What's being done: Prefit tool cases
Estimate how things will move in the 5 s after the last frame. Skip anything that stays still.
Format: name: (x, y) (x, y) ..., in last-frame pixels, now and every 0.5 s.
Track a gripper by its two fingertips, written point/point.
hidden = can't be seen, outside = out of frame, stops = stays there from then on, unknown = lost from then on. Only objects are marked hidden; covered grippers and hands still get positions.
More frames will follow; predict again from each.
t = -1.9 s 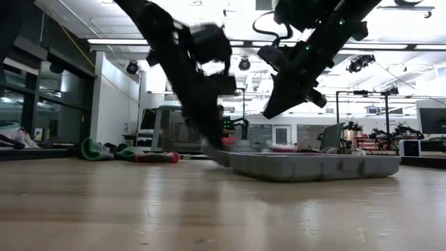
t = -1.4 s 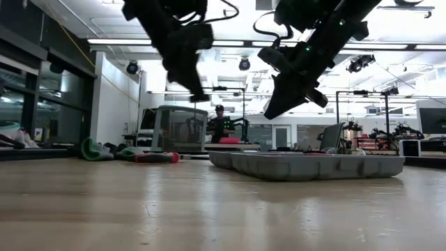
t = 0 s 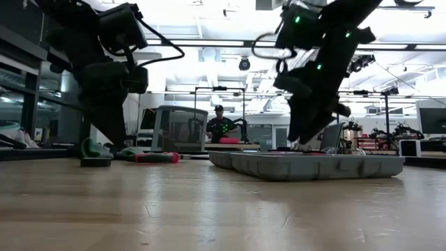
gray plastic tool case: (307, 166) (306, 166) (300, 166) (300, 166) (300, 167) (300, 167) (300, 167) (285, 165) (261, 164) (256, 163) (256, 164)
red tape measure: hidden hidden (276, 121) (317, 137) hidden hidden hidden hidden (335, 161) stops
robot's left gripper: (122, 146)/(125, 140) (122, 147)/(125, 141) (123, 146)/(126, 141) (124, 146)/(128, 141) (124, 146)/(128, 141) (144, 137)/(147, 127) (206, 122)/(208, 115) (208, 164)/(210, 163) (199, 137)/(200, 136) (214, 114)/(214, 110) (212, 160)/(212, 159)
robot's right gripper: (291, 140)/(301, 142) (295, 167)/(300, 167) (278, 106)/(278, 107) (331, 115)/(331, 115) (329, 130)/(332, 129) (306, 116)/(312, 117) (310, 142)/(318, 144) (327, 156)/(337, 160) (299, 149)/(309, 154) (292, 144)/(301, 149) (288, 143)/(297, 148)

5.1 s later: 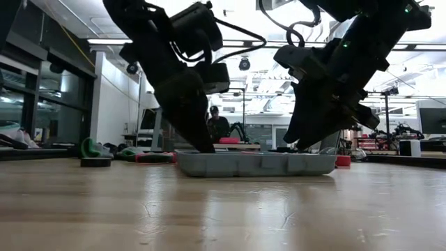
gray plastic tool case: (256, 164) (252, 164) (247, 163) (244, 163) (244, 163) (243, 163) (238, 164) (221, 164) stops
red-handled hammer: hidden hidden hidden hidden hidden hidden (227, 154) (212, 154) (214, 154) (215, 155) hidden
red and black screwdriver: (166, 158) (166, 158) (166, 158) (166, 158) (166, 158) (166, 158) (163, 158) (150, 158) stops
robot's left gripper: (211, 164)/(211, 163) (206, 182)/(208, 187) (214, 180)/(215, 180) (218, 132)/(218, 132) (219, 130)/(219, 130) (220, 129)/(220, 129) (221, 129)/(221, 128) (187, 148)/(185, 145) (189, 166)/(185, 167) (192, 161)/(186, 169) (192, 161)/(188, 167)
robot's right gripper: (288, 143)/(297, 148) (290, 145)/(299, 149) (290, 145)/(300, 149) (284, 133)/(293, 139) (300, 133)/(300, 133) (293, 139)/(293, 139) (285, 173)/(285, 173) (277, 174)/(277, 174) stops

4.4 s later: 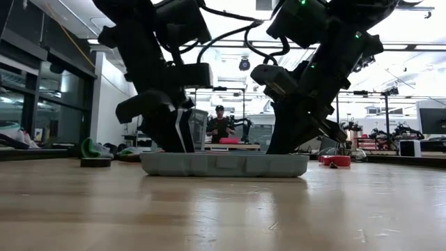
gray plastic tool case: (224, 165) (225, 165) (225, 165) (225, 165) (223, 165) (223, 165) (213, 165) (224, 165) (213, 165) (213, 165) (218, 166)
red-handled hammer: (215, 155) hidden hidden hidden hidden hidden (203, 154) (216, 155) (207, 154) hidden hidden
robot's left gripper: (191, 163)/(185, 170) (193, 160)/(188, 166) (186, 180)/(182, 183) (182, 182)/(180, 183) (201, 133)/(201, 133) (201, 134)/(201, 134) (197, 135)/(197, 135) (195, 135)/(195, 135) (203, 131)/(203, 131) (187, 141)/(181, 139) (180, 175)/(168, 180)
robot's right gripper: (279, 175)/(279, 175) (278, 175)/(278, 175) (279, 175)/(279, 175) (275, 166)/(275, 166) (283, 133)/(283, 133) (284, 132)/(284, 132) (286, 171)/(286, 171) (281, 149)/(281, 149) (281, 169)/(281, 169) (278, 172)/(278, 172) (278, 172)/(278, 172)

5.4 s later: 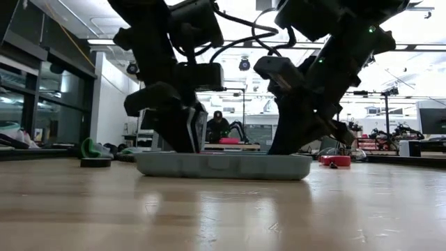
gray plastic tool case: (223, 166) (221, 167) (215, 168) (212, 168) (220, 167) (227, 167) (233, 166) (232, 165) (232, 165) (234, 165) (216, 166)
robot's left gripper: (183, 188)/(180, 190) (184, 189)/(181, 191) (176, 184)/(173, 183) (174, 168)/(174, 167) (179, 168)/(179, 168) (171, 159)/(170, 150) (181, 165)/(178, 152) (194, 157)/(193, 147) (192, 154)/(190, 145) (195, 162)/(193, 157) (191, 156)/(188, 145)
robot's right gripper: (279, 174)/(279, 174) (278, 171)/(278, 171) (264, 124)/(264, 124) (268, 128)/(269, 128) (261, 159)/(262, 160) (254, 166)/(256, 168) (250, 161)/(252, 162) (253, 134)/(254, 136) (267, 139)/(269, 140) (283, 148)/(285, 148) (277, 170)/(277, 170)

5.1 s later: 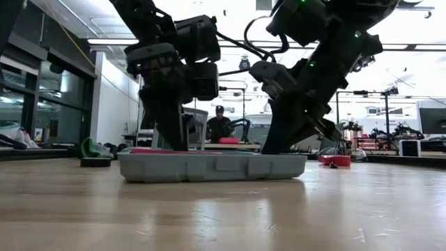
gray plastic tool case: (212, 167) (203, 165) (203, 165) (202, 165) (205, 165) (234, 166) (251, 167) (248, 167) (243, 169) (251, 170) (256, 171)
red-handled hammer: (199, 154) (195, 154) (193, 155) (192, 154) (197, 155) (224, 155) (241, 155) (238, 151) (231, 144) (234, 147) (236, 148)
robot's left gripper: (184, 159)/(179, 147) (179, 169)/(168, 171) (169, 189)/(157, 189) (168, 162)/(162, 151) (164, 165)/(157, 157) (175, 186)/(167, 176) (189, 181)/(188, 171) (197, 174)/(197, 159) (200, 152)/(201, 129) (196, 162)/(196, 138) (197, 159)/(199, 134)
robot's right gripper: (275, 170)/(275, 170) (274, 170)/(274, 170) (273, 170)/(273, 170) (269, 167)/(269, 167) (274, 170)/(274, 170) (273, 169)/(273, 169) (271, 168)/(271, 168) (265, 167)/(265, 167) (253, 178)/(253, 178) (250, 177)/(250, 177) (244, 173)/(244, 173)

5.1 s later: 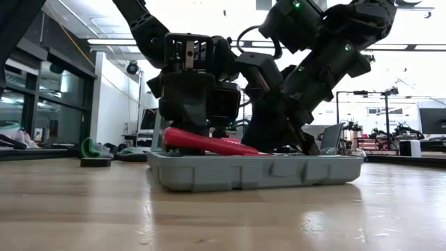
gray plastic tool case: (256, 172) (265, 172) (266, 172) (265, 172) (261, 170) (265, 170) stops
red-handled hammer: (237, 147) (247, 146) (247, 146) (247, 145) (242, 143) (228, 111) (124, 118) (36, 128) (26, 131) (21, 151) (21, 164)
robot's left gripper: (196, 159)/(198, 133) (205, 153)/(207, 126) (208, 154)/(210, 128) (211, 153)/(214, 126) (215, 155)/(216, 144) (208, 98)/(208, 92) (101, 93)/(100, 89) outside outside (129, 87)/(131, 72) (228, 95)/(223, 77)
robot's right gripper: (239, 166)/(239, 166) (235, 117)/(235, 117) (278, 135)/(278, 135) (248, 159)/(248, 159) (243, 157)/(243, 157) (253, 143)/(253, 143) (249, 140)/(249, 140) (251, 141)/(251, 141) (251, 141)/(251, 141) (259, 130)/(259, 130) (267, 139)/(267, 139)

